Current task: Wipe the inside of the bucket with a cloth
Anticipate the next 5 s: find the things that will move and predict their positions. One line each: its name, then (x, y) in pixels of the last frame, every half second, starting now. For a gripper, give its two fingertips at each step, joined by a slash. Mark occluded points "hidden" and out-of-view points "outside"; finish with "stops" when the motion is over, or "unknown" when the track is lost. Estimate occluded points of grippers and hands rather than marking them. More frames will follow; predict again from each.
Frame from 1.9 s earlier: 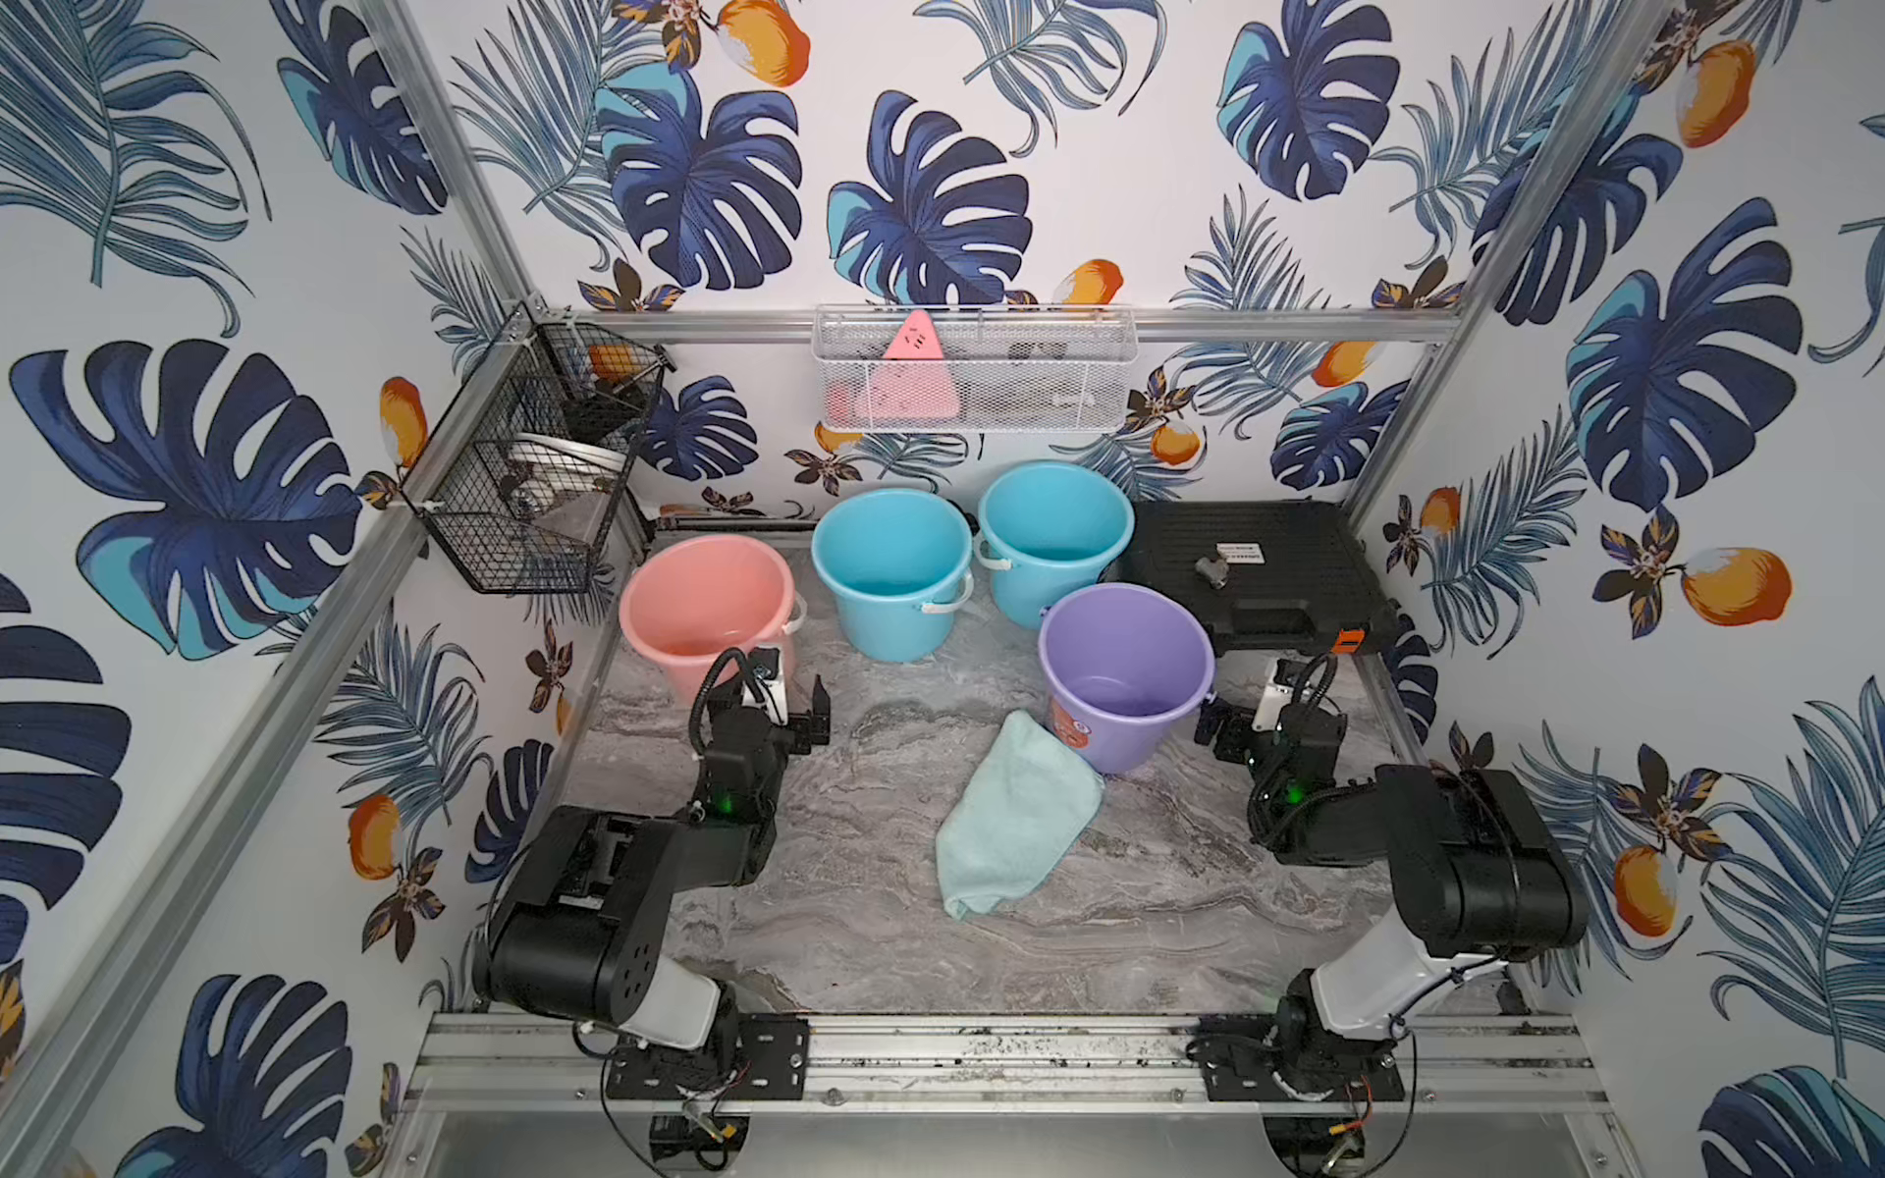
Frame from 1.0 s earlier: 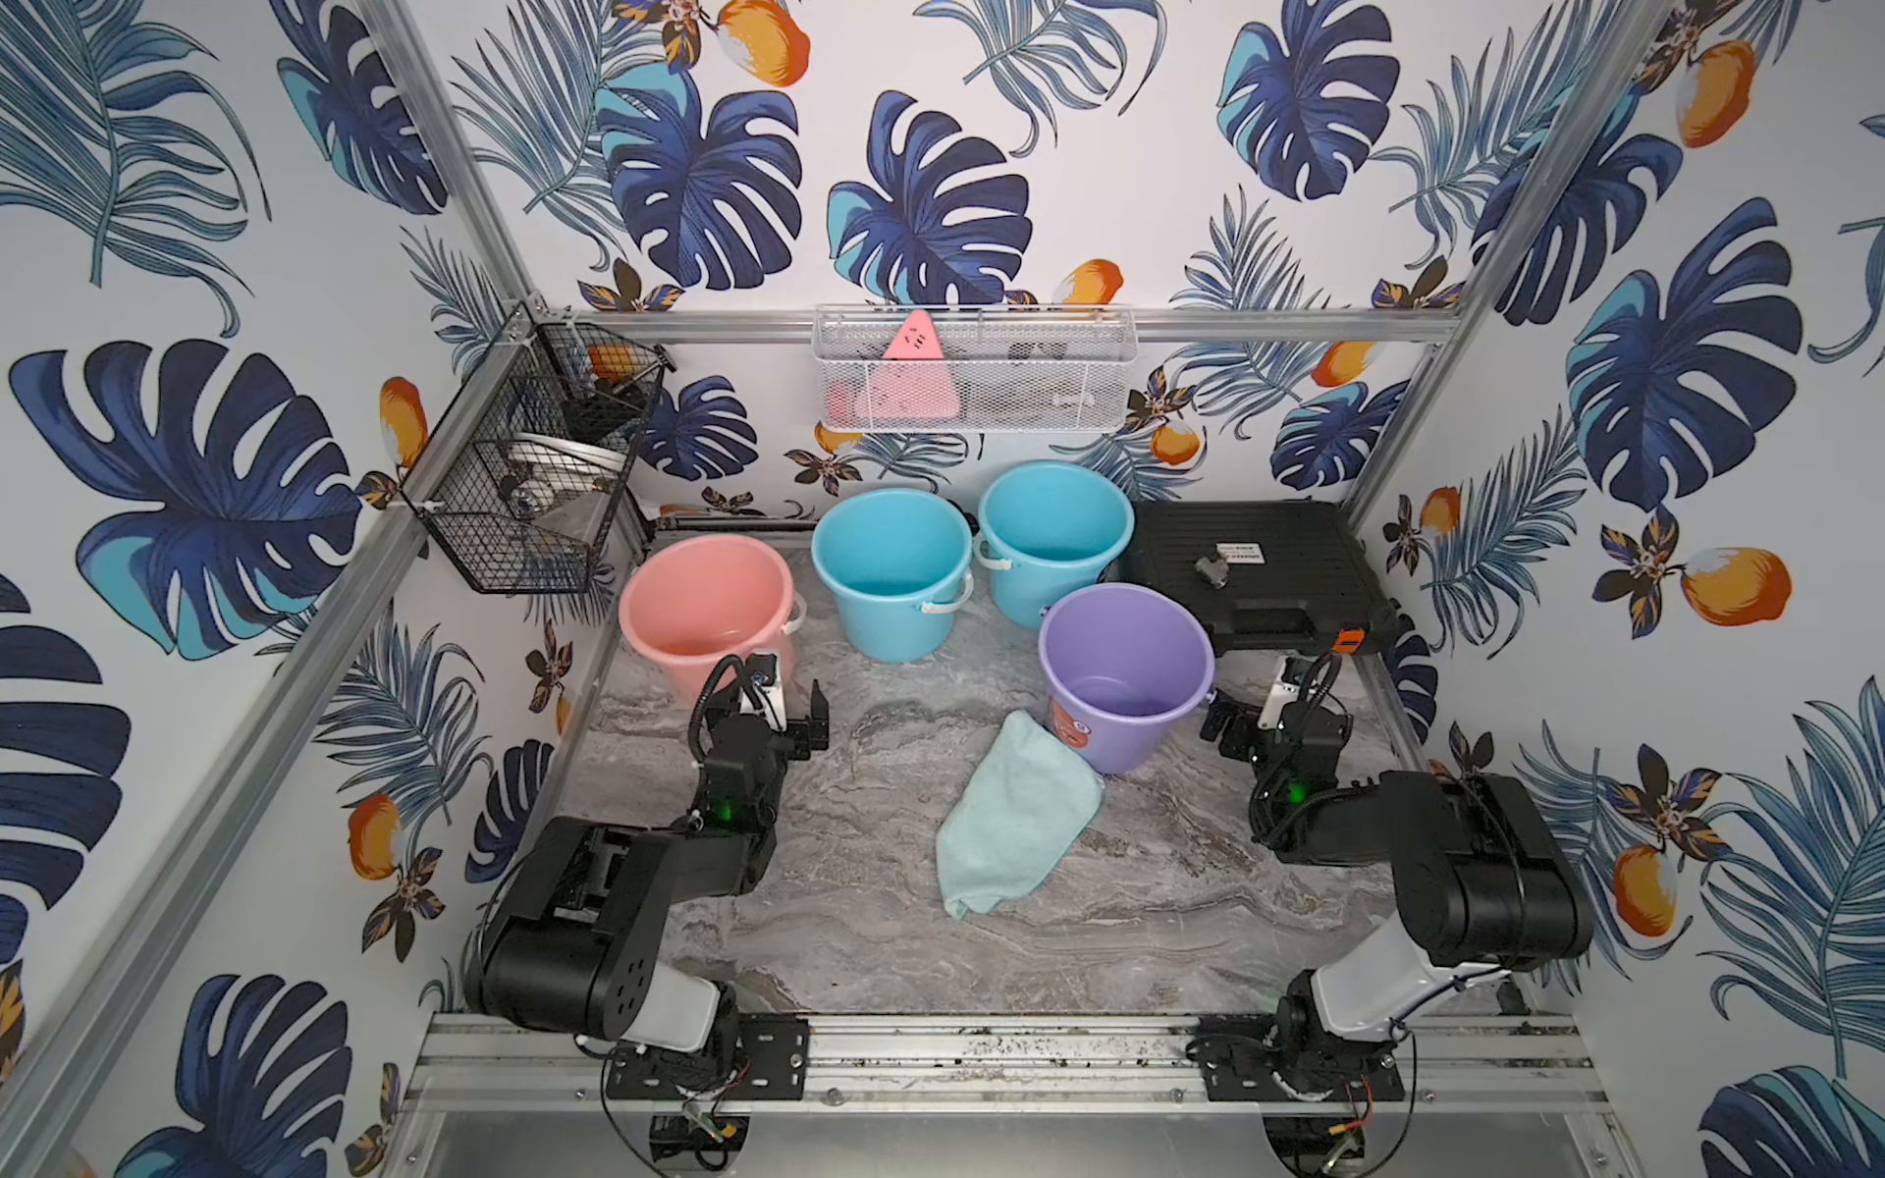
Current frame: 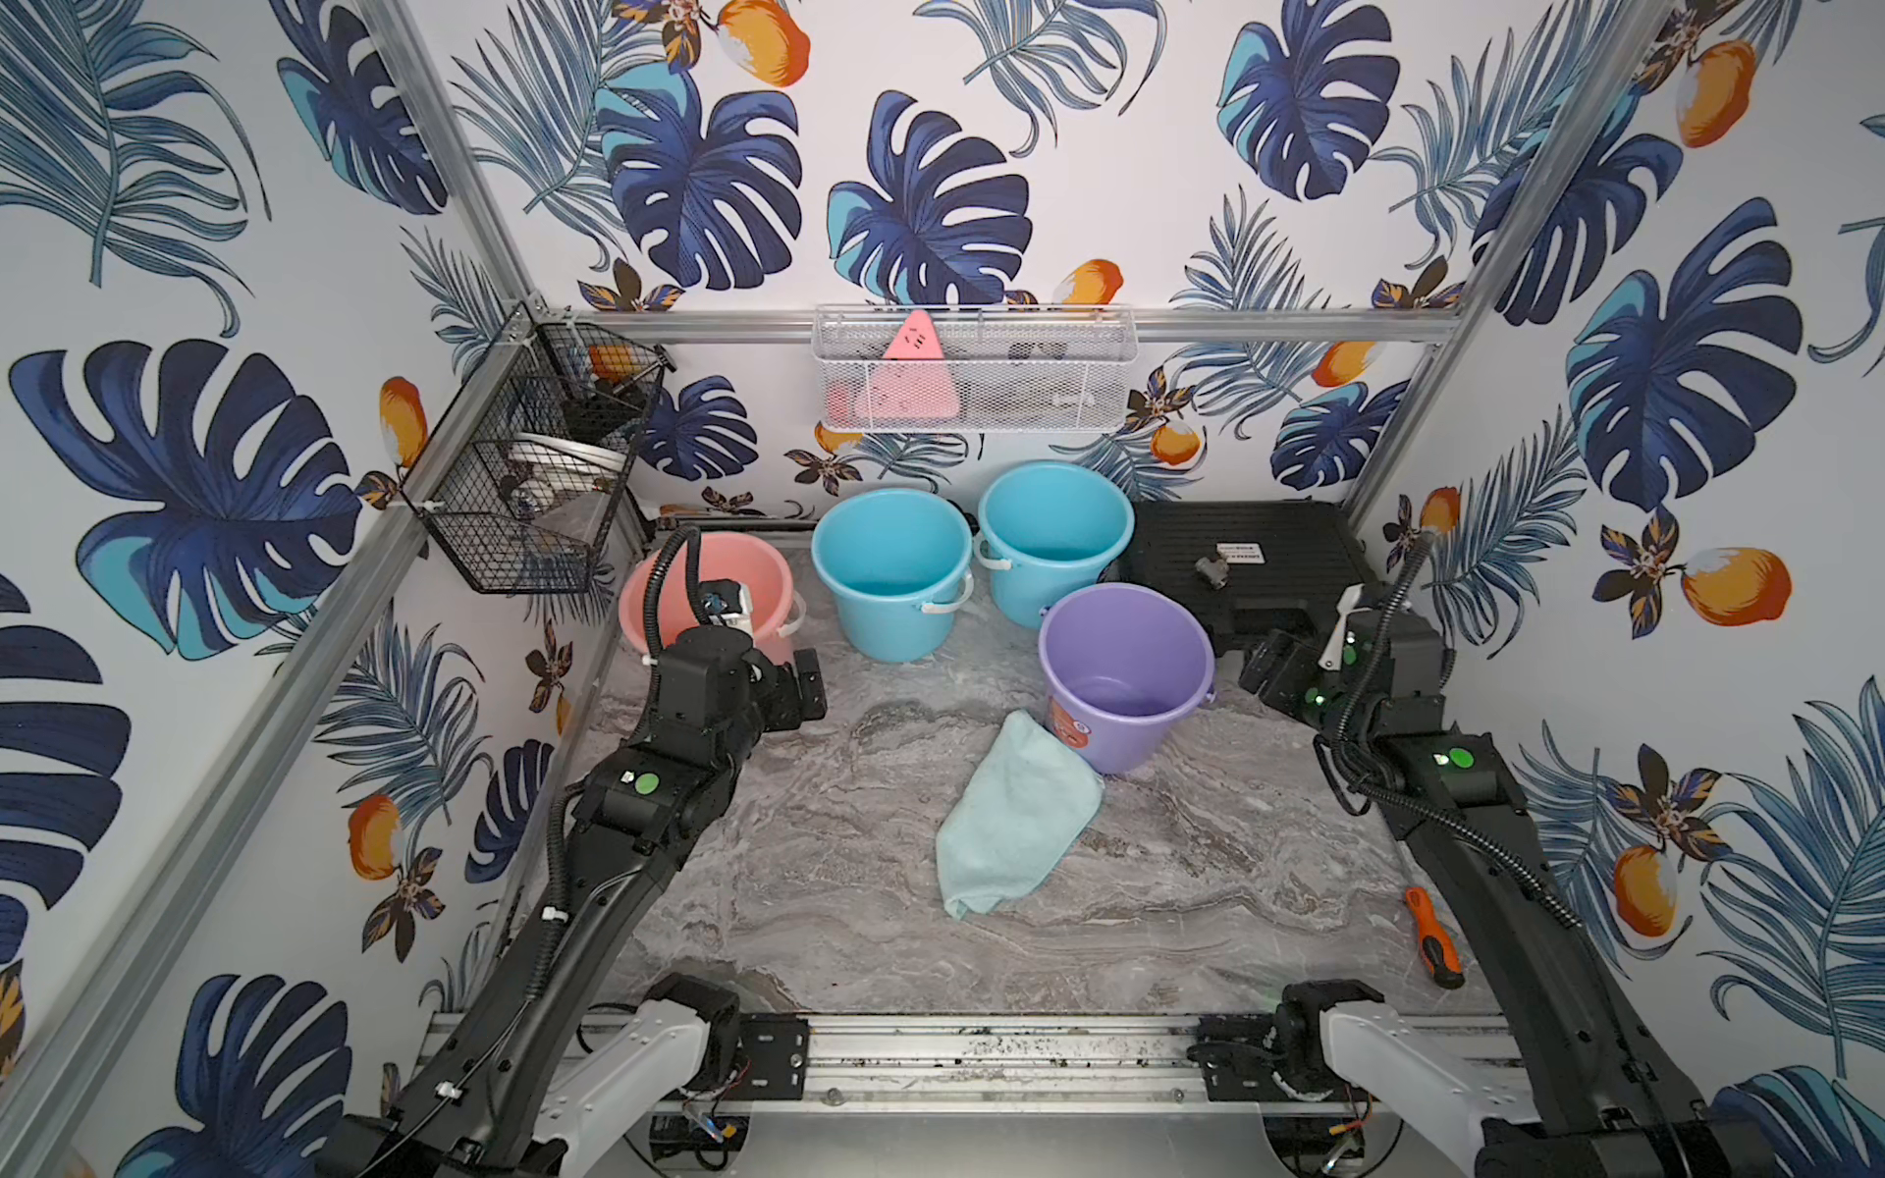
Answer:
purple bucket: (1125, 677) (1125, 677) (1125, 677) (1125, 677) (1125, 677) (1125, 677) (1125, 677) (1125, 677) (1125, 677) (1111, 696) (1063, 734)
mint green cloth: (1016, 816) (1016, 816) (1013, 821) (1008, 830) (1033, 808) (1106, 730) (1178, 652) (1254, 634) (1276, 633) (1266, 638) (1177, 686)
robot's left gripper: (728, 664)/(814, 656) (741, 712)/(824, 709) (737, 716)/(820, 710) (738, 717)/(821, 711) (739, 719)/(822, 714) (742, 721)/(824, 711) (879, 680)/(951, 684) (1015, 660)/(1072, 661) (1025, 661)/(1062, 658) (1032, 672)/(1039, 671) (972, 701)/(979, 701)
robot's right gripper: (1247, 646)/(1312, 677) (1022, 754)/(1094, 747) (976, 812)/(1050, 794) (972, 828)/(1038, 813) (1003, 812)/(1013, 810) (1016, 753)/(1021, 753) (1153, 634)/(1157, 635) (1276, 609)/(1282, 611) (1285, 611)/(1291, 612) (1275, 619)/(1281, 621) (1206, 639)/(1211, 640)

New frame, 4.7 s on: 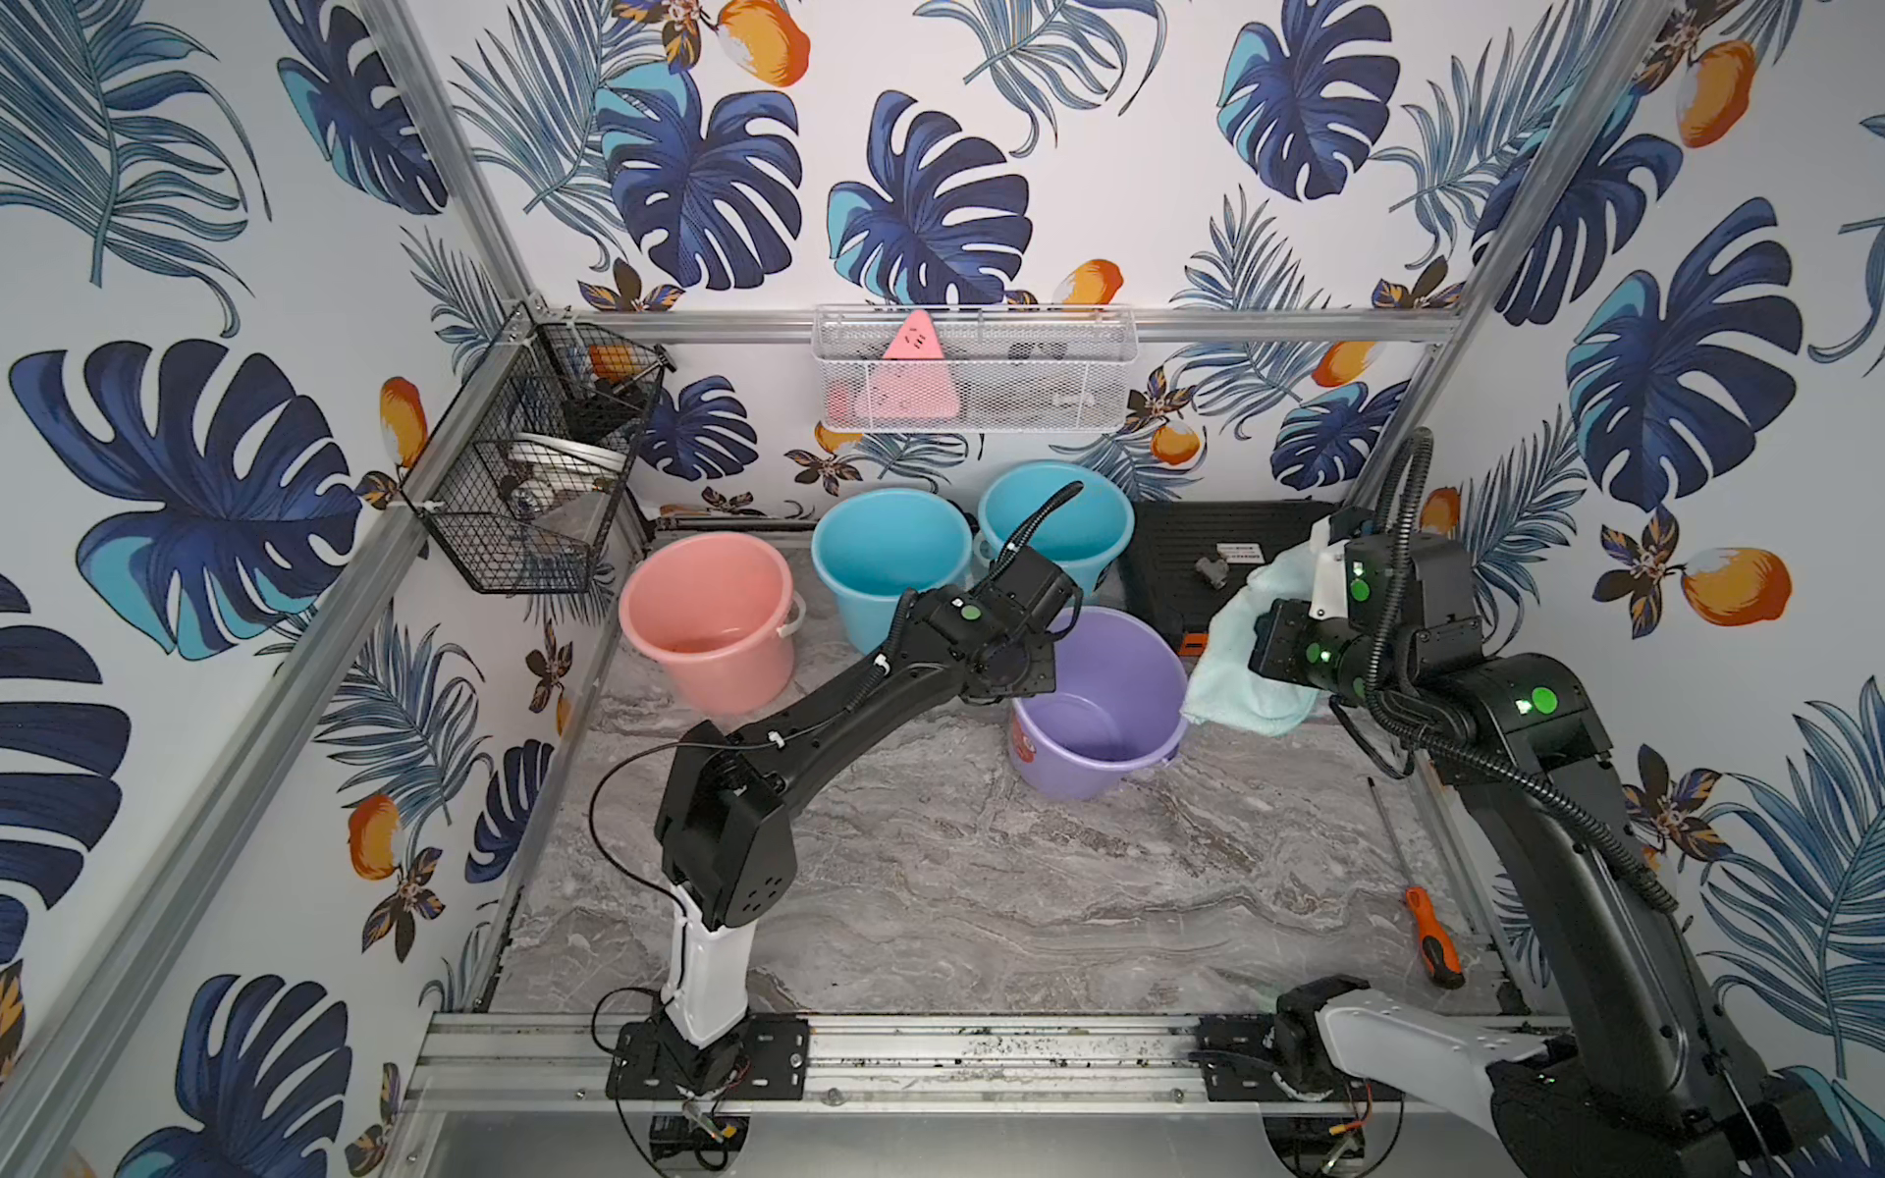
purple bucket: (1099, 701) (1040, 756) (1007, 798) (1013, 826) (1019, 862) (1023, 845) (1037, 850) (1039, 874) (1032, 875) (1035, 879) (1046, 883)
mint green cloth: (1255, 642) (1126, 716) (1033, 783) (1010, 822) (1015, 822) (1006, 830) (1033, 865) (1015, 897) (1008, 883) (1024, 881) (1051, 904)
robot's left gripper: (1015, 672)/(1022, 671) (943, 731)/(951, 731) (920, 769)/(927, 770) (933, 777)/(941, 779) (941, 801)/(949, 804) (941, 798)/(949, 801) (950, 797)/(958, 801) (961, 814)/(968, 818) (954, 827)/(962, 830) stops
robot's right gripper: (1261, 622)/(1266, 623) (1116, 675)/(1120, 675) (1013, 782)/(1017, 779) (989, 829)/(991, 825) (996, 838)/(996, 833) (1010, 793)/(1009, 789) (1056, 834)/(1056, 829) (1031, 916)/(1030, 910) (993, 868)/(994, 863) (1022, 822)/(1024, 817) (1059, 866)/(1060, 861)

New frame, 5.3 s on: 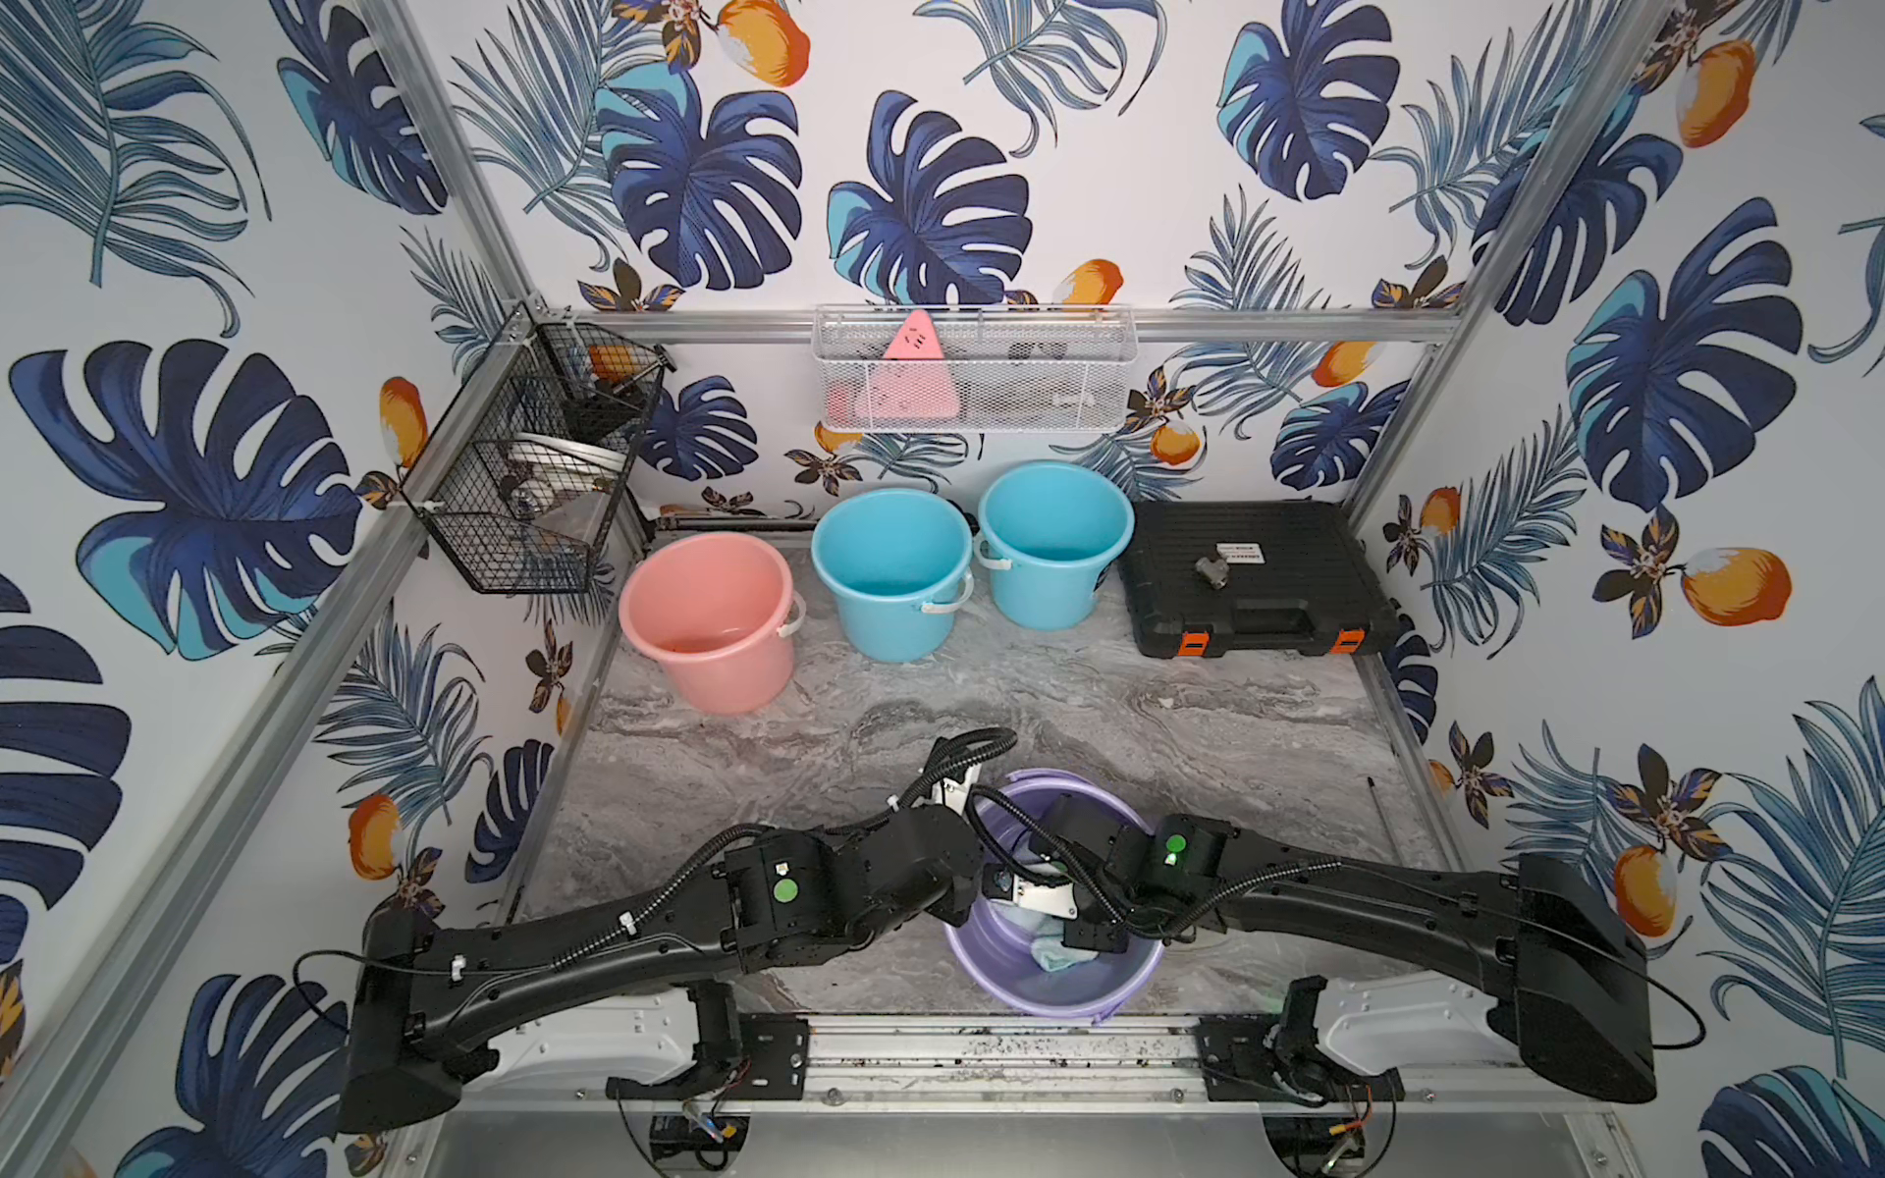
purple bucket: (1051, 892) (1045, 884) (1036, 877) (1025, 872) (1032, 850) (1038, 829) (1043, 839) (1031, 856) (1016, 892) (1007, 907) (1000, 909)
mint green cloth: (1054, 919) (1025, 908) (1005, 873) (993, 822) (1015, 819) (1038, 816) (1034, 850) (1019, 856) (1006, 853) (996, 858) (970, 881)
robot's left gripper: (965, 835)/(973, 839) (963, 832)/(971, 836) (949, 825)/(957, 829) (939, 824)/(947, 827) (952, 820)/(960, 823) (949, 801)/(958, 803) (955, 811)/(963, 813) (941, 827)/(949, 829) (923, 849)/(930, 852) stops
robot's right gripper: (1059, 908)/(1059, 903) (1018, 929)/(1019, 924) (980, 868)/(981, 864) (998, 818)/(1000, 814) (1047, 809)/(1049, 805) (1054, 811)/(1057, 808) (1039, 858)/(1043, 856) (1017, 848)/(1021, 845) (1030, 837)/(1032, 832) (997, 845)/(996, 840) (985, 867)/(982, 863)

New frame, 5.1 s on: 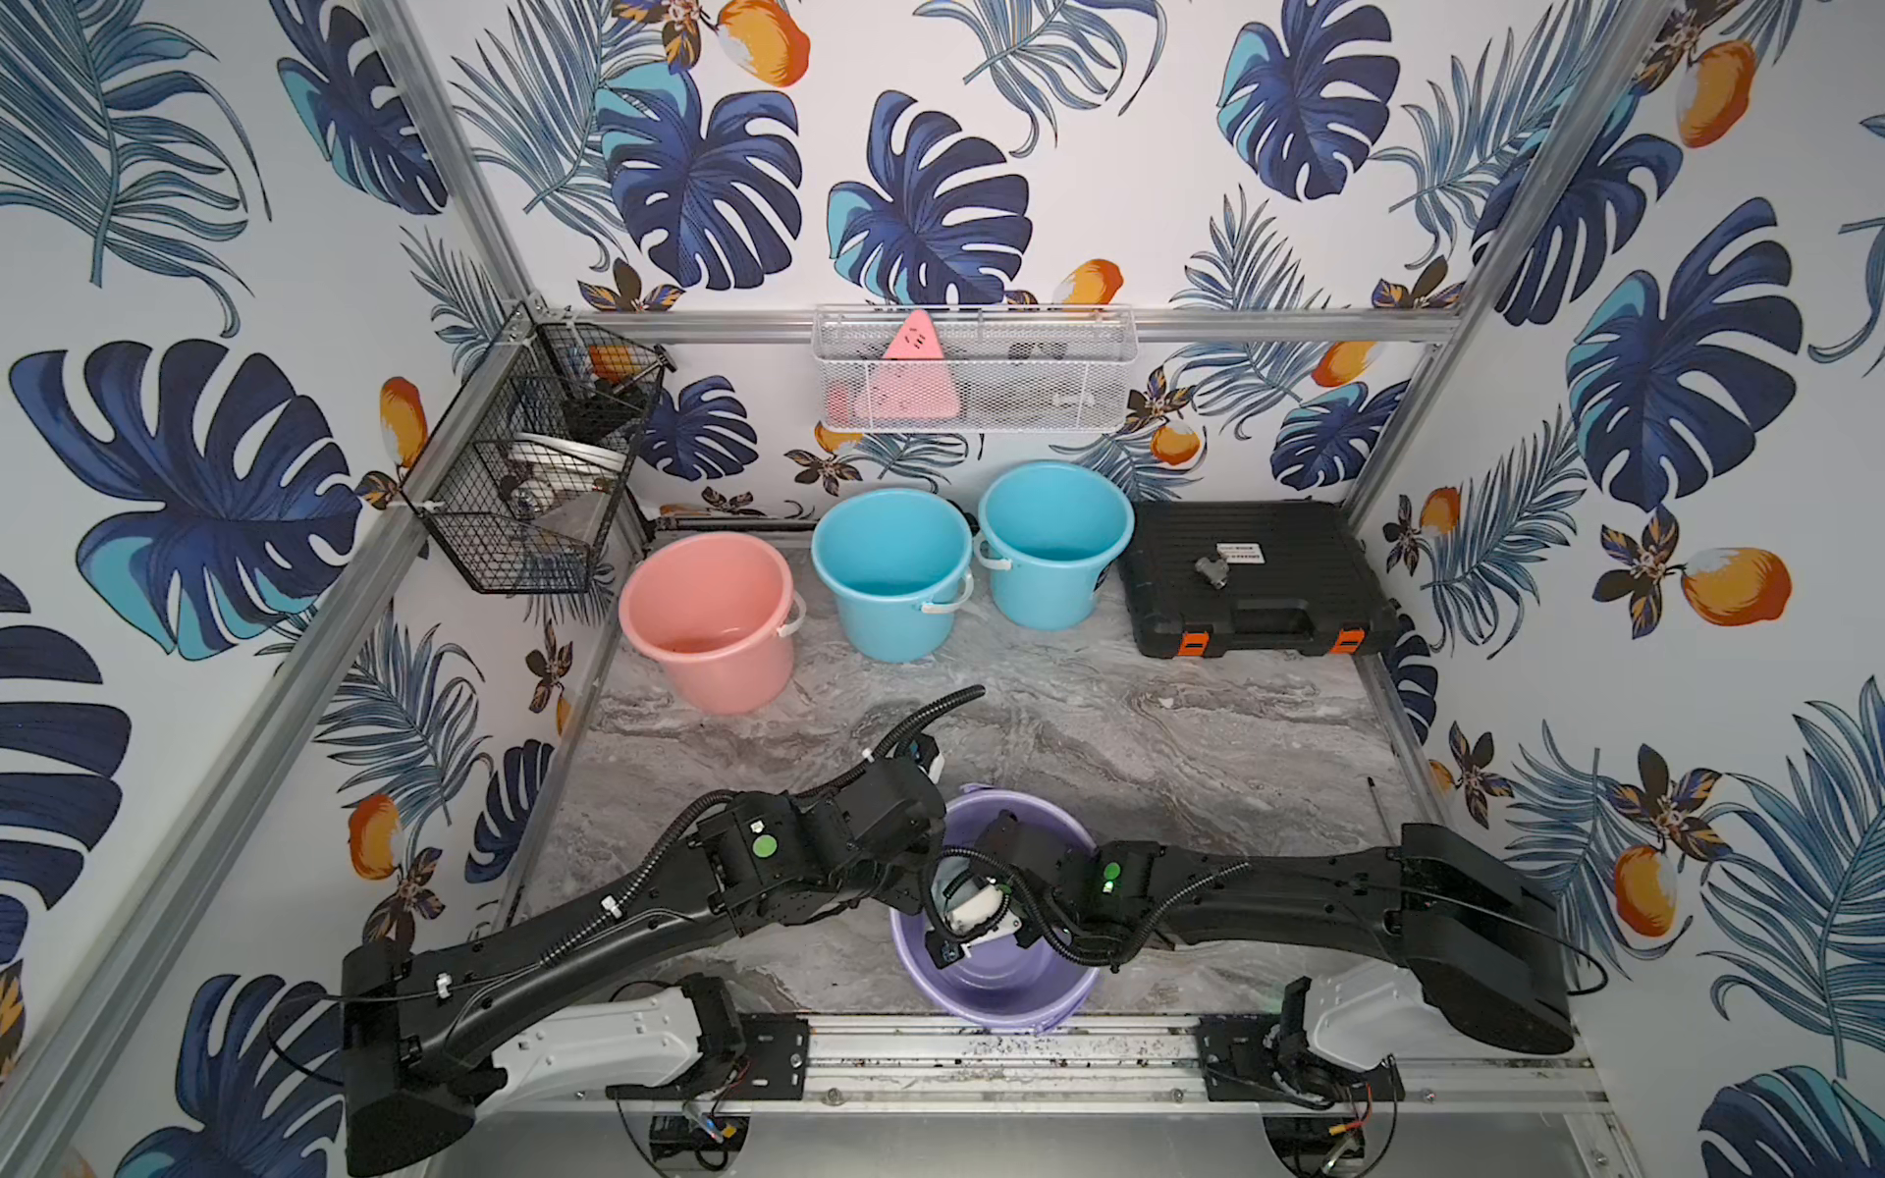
purple bucket: (998, 910) (995, 907) (995, 901) (1001, 895) (987, 904) (990, 904) (1016, 892) (972, 869) (976, 869) (967, 869) (954, 866)
mint green cloth: (963, 886) (969, 866) (1028, 863) (1040, 904) (1019, 942) (1031, 945) (1037, 881) (1019, 866) (1013, 893) (982, 909) (951, 910)
robot's left gripper: (920, 852)/(928, 856) (917, 848)/(925, 851) (915, 844)/(923, 847) (919, 840)/(927, 844) (907, 842)/(915, 846) (912, 840)/(920, 843) (928, 829)/(936, 832) (892, 812)/(900, 815) stops
robot's right gripper: (982, 877)/(980, 872) (981, 865)/(979, 860) (1044, 840)/(1043, 835) (1040, 858)/(1038, 853) (999, 897)/(997, 893) (993, 896)/(991, 891) (1015, 878)/(1013, 872) (1026, 846)/(1028, 841) (1038, 863)/(1042, 860) (1011, 886)/(1015, 883) (991, 882)/(994, 879)

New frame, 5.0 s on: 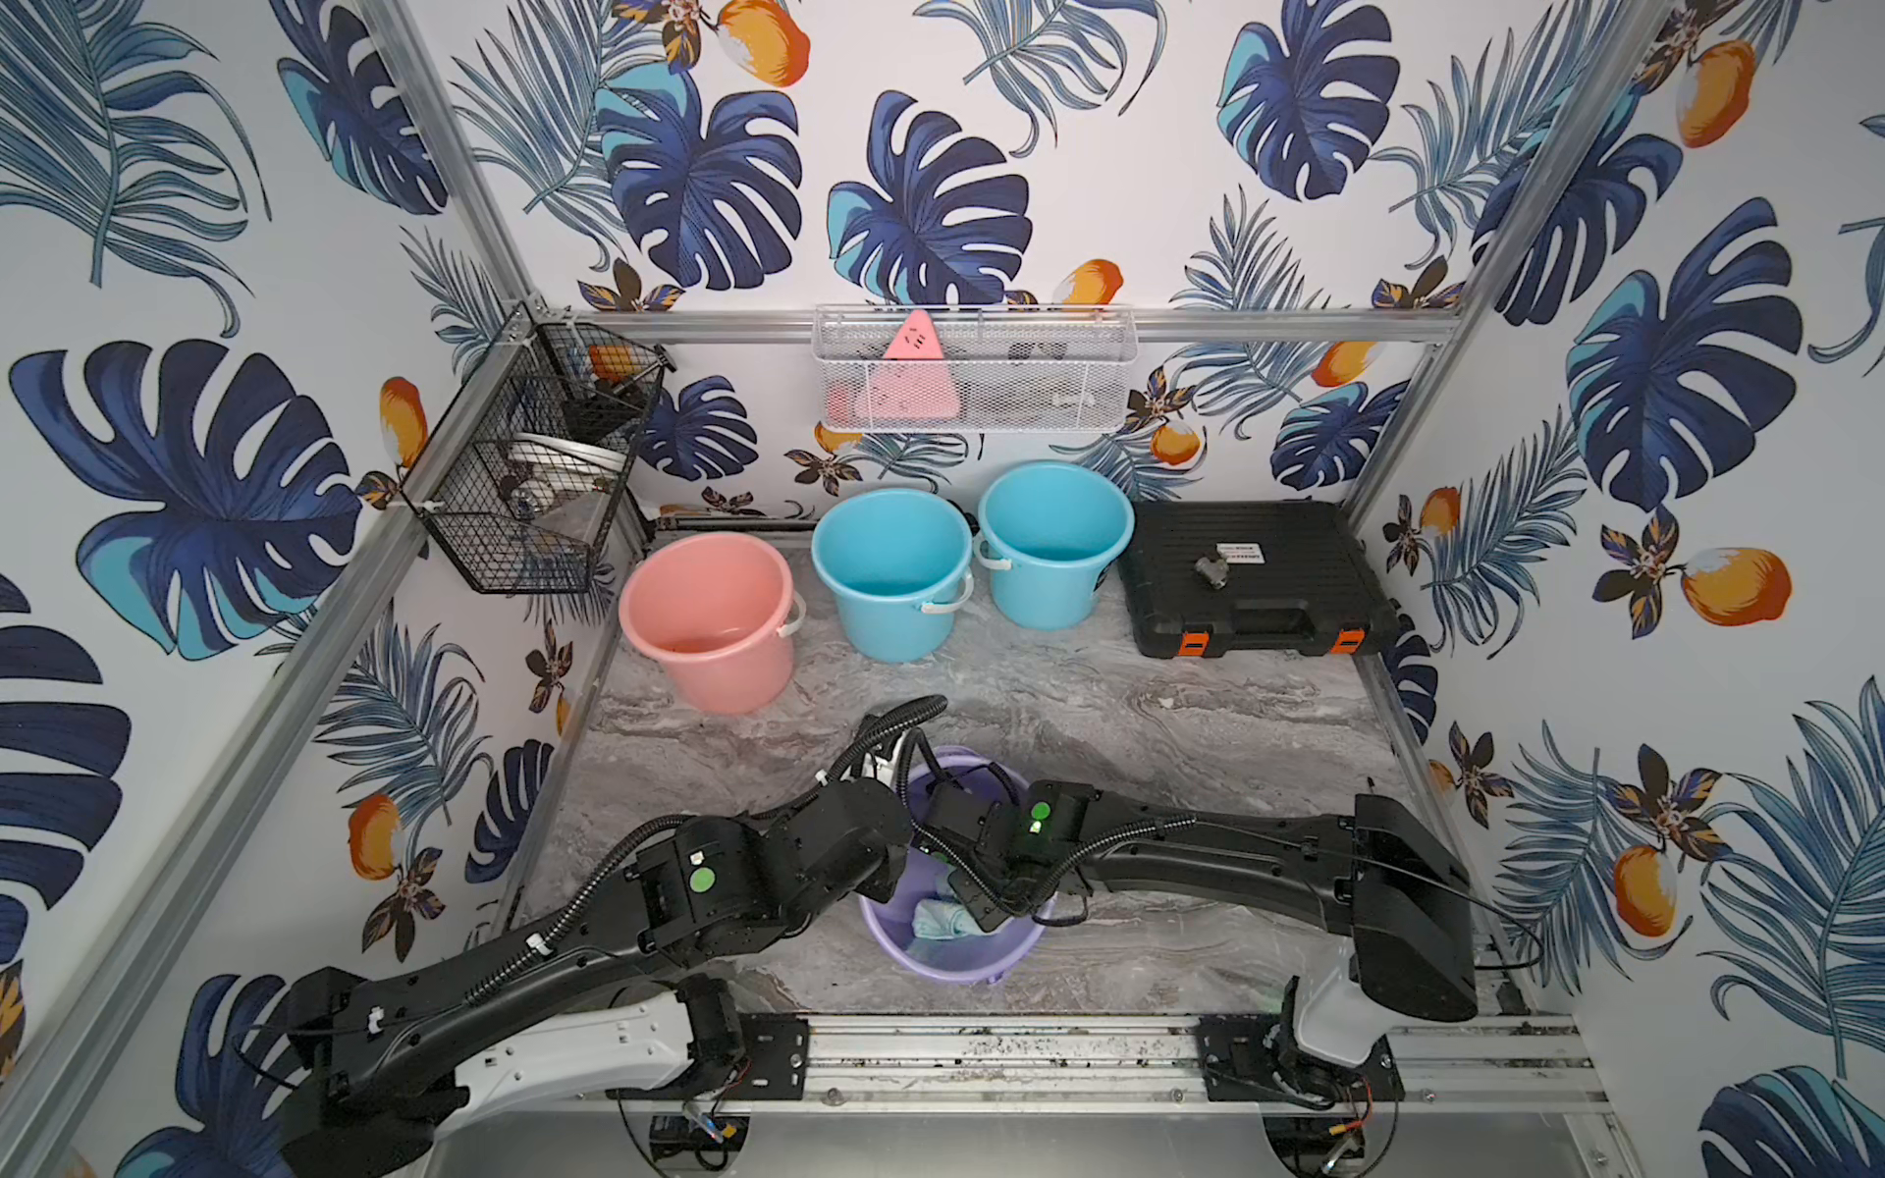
purple bucket: (954, 866) (951, 863) (960, 857) (962, 857) (977, 857) (990, 850) (1003, 843) (1000, 851) (996, 846) (1000, 828) (1010, 835)
mint green cloth: (951, 910) (946, 907) (957, 904) (957, 908) (959, 903) (957, 888) (974, 875) (974, 888) (964, 883) (961, 859) (987, 865)
robot's right gripper: (991, 882)/(994, 879) (983, 877)/(987, 874) (991, 879)/(995, 877) (1015, 883)/(1019, 881) (984, 891)/(988, 889) (979, 885)/(983, 884) (989, 872)/(993, 871) (977, 900)/(981, 900) (964, 885)/(967, 885) (969, 851)/(974, 851) (992, 863)/(996, 862)

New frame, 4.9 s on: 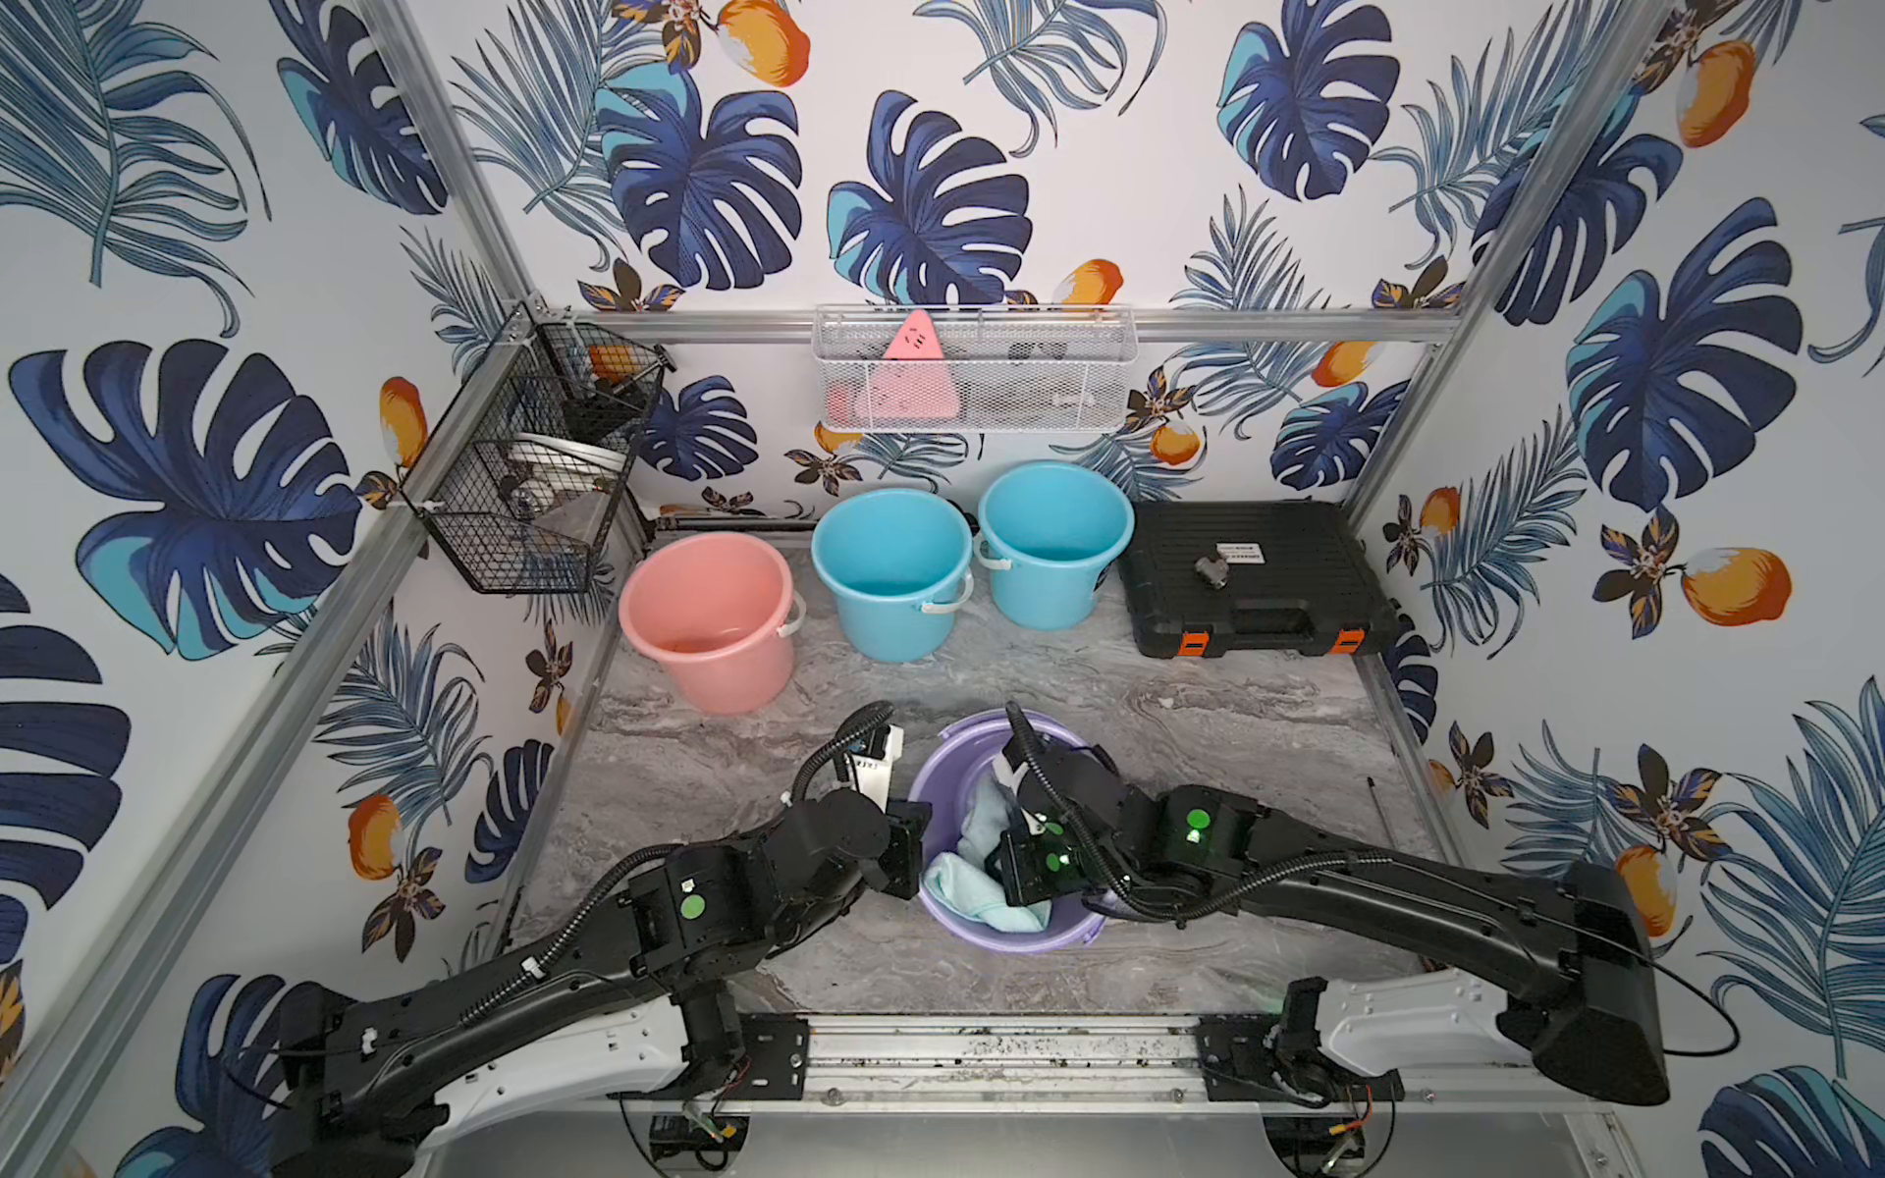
purple bucket: (1010, 830) (1008, 866) (1004, 886) (1002, 897) stops
mint green cloth: (987, 866) (991, 857) (972, 856) (962, 862) (950, 868) (964, 884) (989, 916) (1015, 950) (1022, 959) (980, 902) (988, 870)
robot's right gripper: (990, 863)/(994, 862) (986, 845)/(988, 841) (980, 849)/(978, 845) (948, 838)/(945, 834) (955, 874)/(952, 870) (954, 863)/(951, 859) (976, 826)/(973, 823) (1080, 884)/(1077, 880) (1018, 975)/(1015, 969) (950, 885)/(947, 881) (1005, 818)/(1001, 816)

